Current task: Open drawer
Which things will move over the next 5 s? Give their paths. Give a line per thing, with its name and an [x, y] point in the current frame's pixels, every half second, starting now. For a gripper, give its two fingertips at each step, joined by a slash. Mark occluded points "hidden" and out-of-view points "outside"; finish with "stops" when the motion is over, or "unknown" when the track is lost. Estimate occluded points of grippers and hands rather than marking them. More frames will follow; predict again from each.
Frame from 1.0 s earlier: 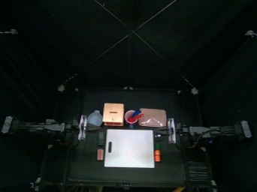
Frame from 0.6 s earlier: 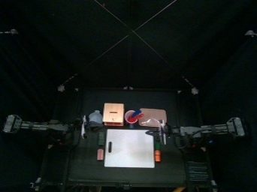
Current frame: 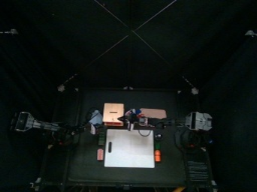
wooden drawer with red front: [114, 119] [114, 119] [114, 119] [114, 119] [114, 120] [114, 122] [114, 126] stops
left gripper: [105, 130]/[105, 125] [109, 129]/[108, 125] [112, 128]/[112, 125] [114, 127]/[114, 125] [115, 127]/[115, 126] [116, 130]/[115, 129] [116, 135]/[115, 134] [117, 138]/[116, 136] [116, 139]/[115, 137] [114, 140]/[112, 138] [109, 142]/[108, 137]
right gripper: [118, 119]/[118, 118] [110, 113]/[110, 112] [110, 112]/[110, 111] [110, 112]/[110, 111] [110, 111]/[110, 111] [110, 111]/[110, 111] [110, 111]/[110, 111] [110, 111]/[110, 111] [110, 111]/[110, 111] [110, 112]/[110, 111] [111, 118]/[111, 117]

